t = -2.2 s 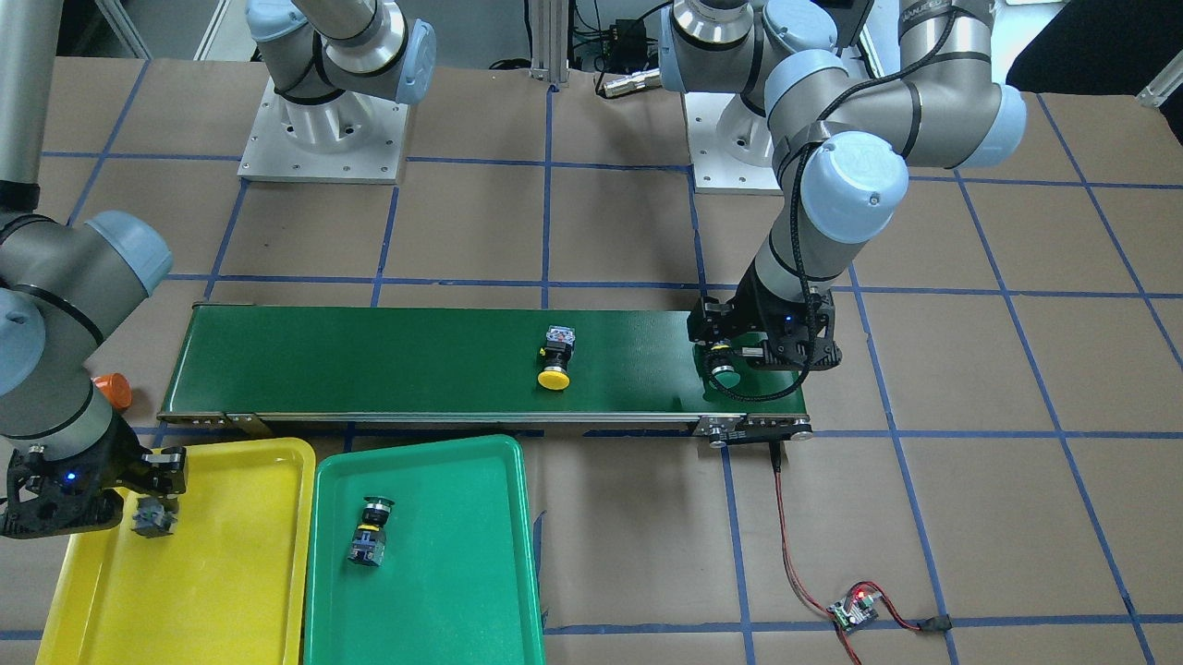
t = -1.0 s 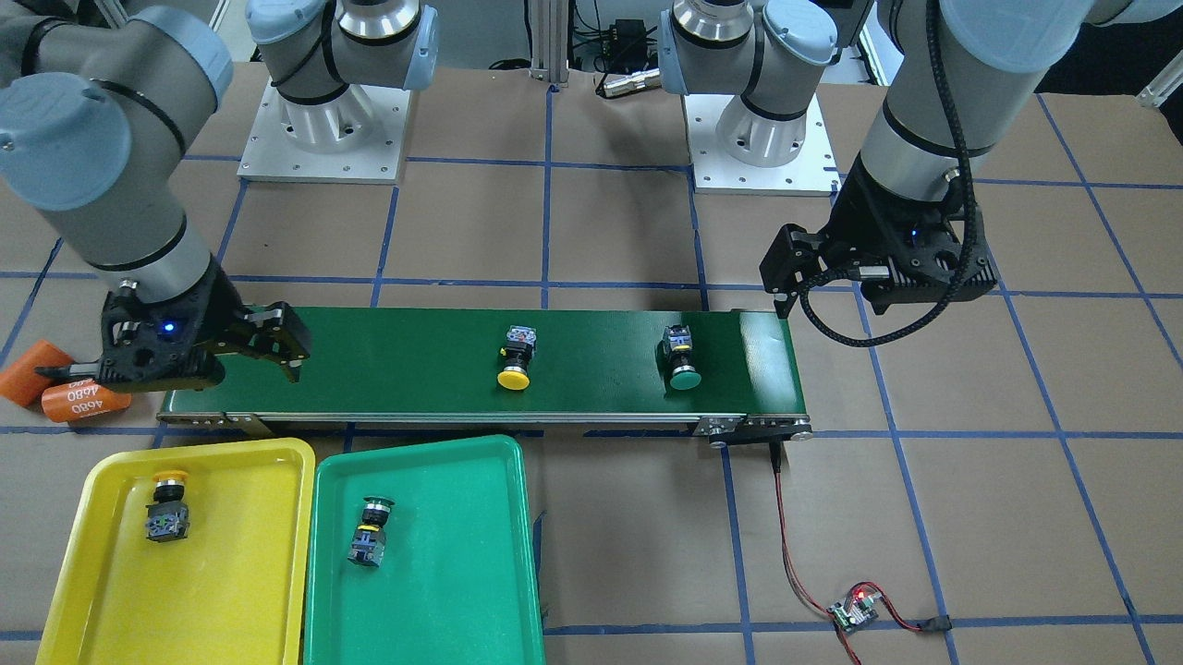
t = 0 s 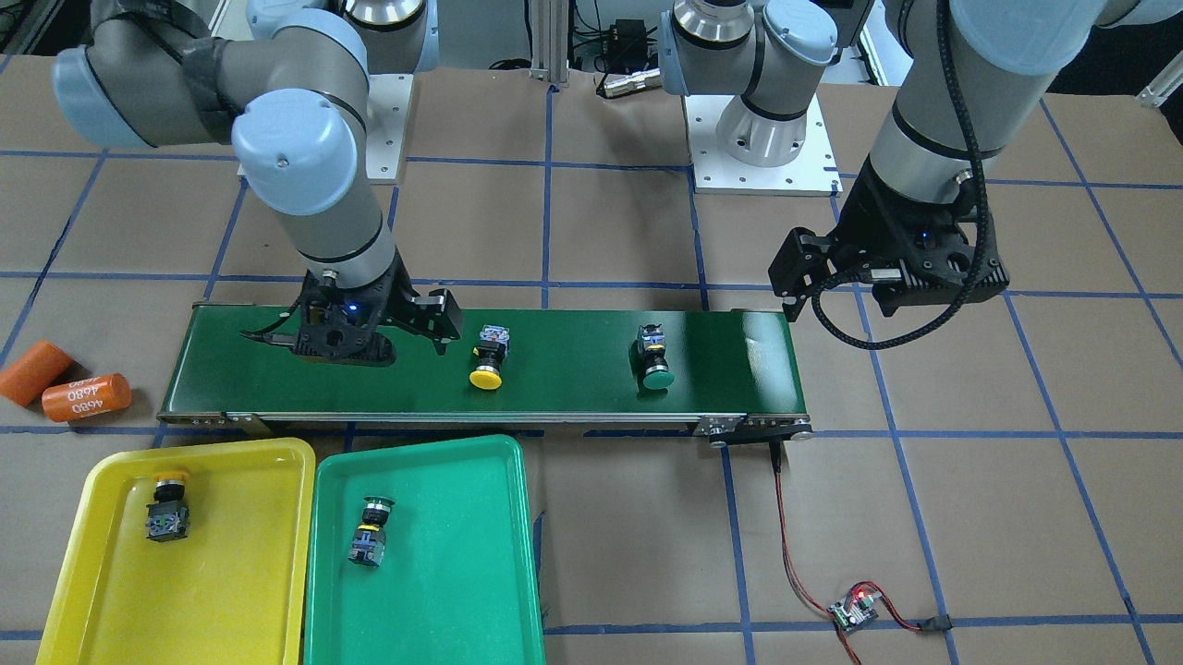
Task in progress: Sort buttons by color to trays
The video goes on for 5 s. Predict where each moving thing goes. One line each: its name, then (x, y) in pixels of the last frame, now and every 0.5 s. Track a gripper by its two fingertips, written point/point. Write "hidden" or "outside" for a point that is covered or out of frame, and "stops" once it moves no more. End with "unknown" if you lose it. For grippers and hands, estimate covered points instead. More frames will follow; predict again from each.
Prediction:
yellow push button: (490, 357) (474, 359) (459, 361) (434, 371) (372, 410) (260, 483) (217, 521) (227, 525) stops
green push button: (653, 357) (636, 357) (620, 357) (605, 357) (592, 357) (575, 357) (559, 357) (544, 357) (527, 357) (512, 357) (497, 357)
robot's right gripper: (446, 351)/(373, 346) (486, 360)/(419, 352) (474, 353)/(429, 348) (454, 361)/(424, 357) (356, 418)/(320, 414) (254, 491)/(217, 490) (224, 504)/(172, 501) (238, 440)/(152, 435) (363, 341)/(279, 339) (419, 299)/(341, 296) (461, 294)/(389, 289)

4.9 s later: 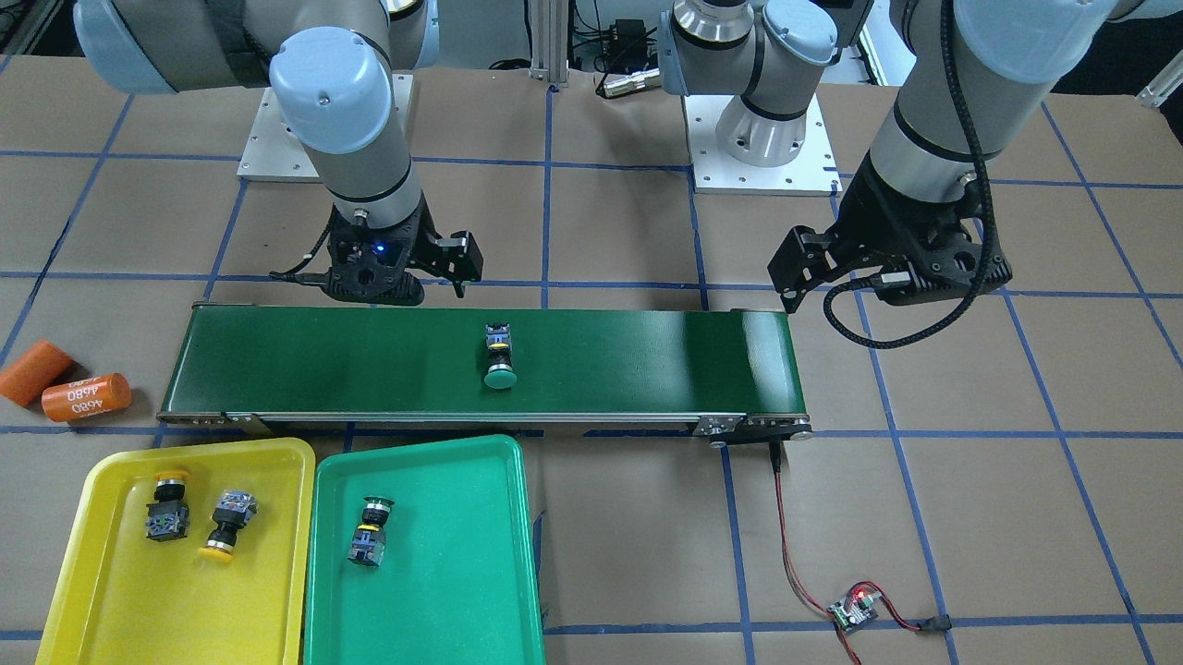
green push button: (499, 357) (484, 357) (469, 357) (450, 377) (430, 403) (421, 438) (431, 491) (440, 545) (444, 565) stops
robot's right gripper: (454, 292)/(381, 287) (492, 307)/(422, 301) (493, 328)/(426, 321) (457, 340)/(426, 336) (438, 358)/(412, 354) (440, 431)/(411, 429) (446, 507)/(417, 506) (450, 474)/(372, 467) (409, 311)/(320, 299) (373, 169)/(285, 156) (365, 179)/(282, 171)

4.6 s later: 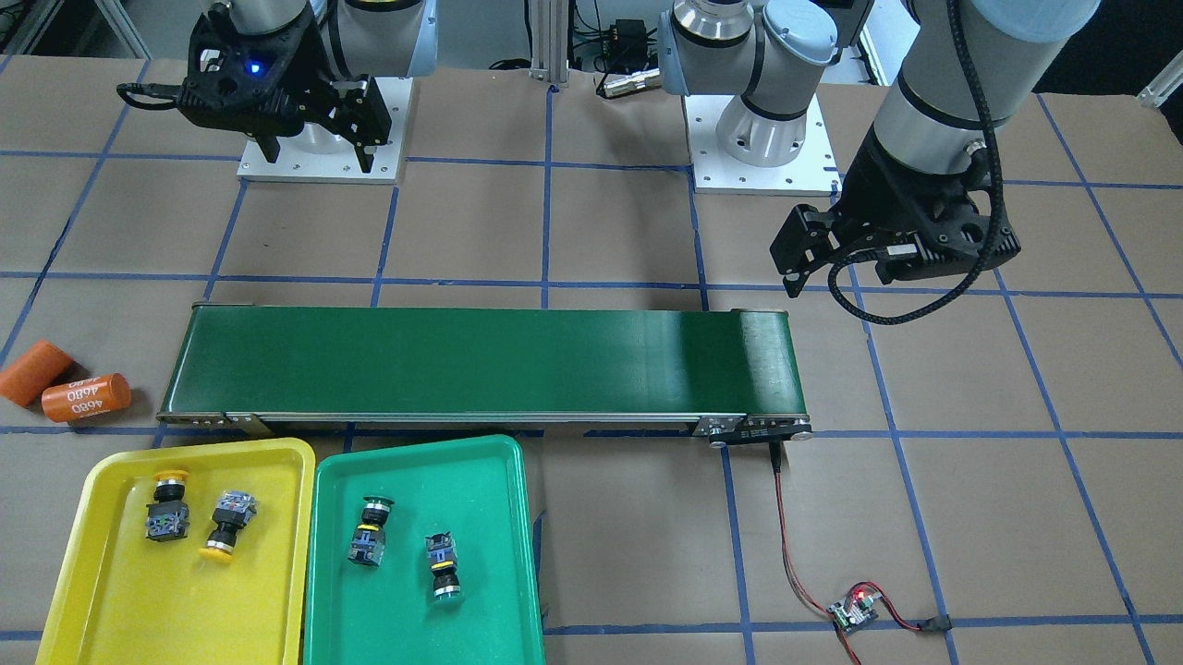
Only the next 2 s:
robot's right gripper: (365, 170)/(279, 159) (368, 185)/(286, 178) (358, 194)/(276, 186) (348, 189)/(266, 180) (345, 183)/(262, 175)

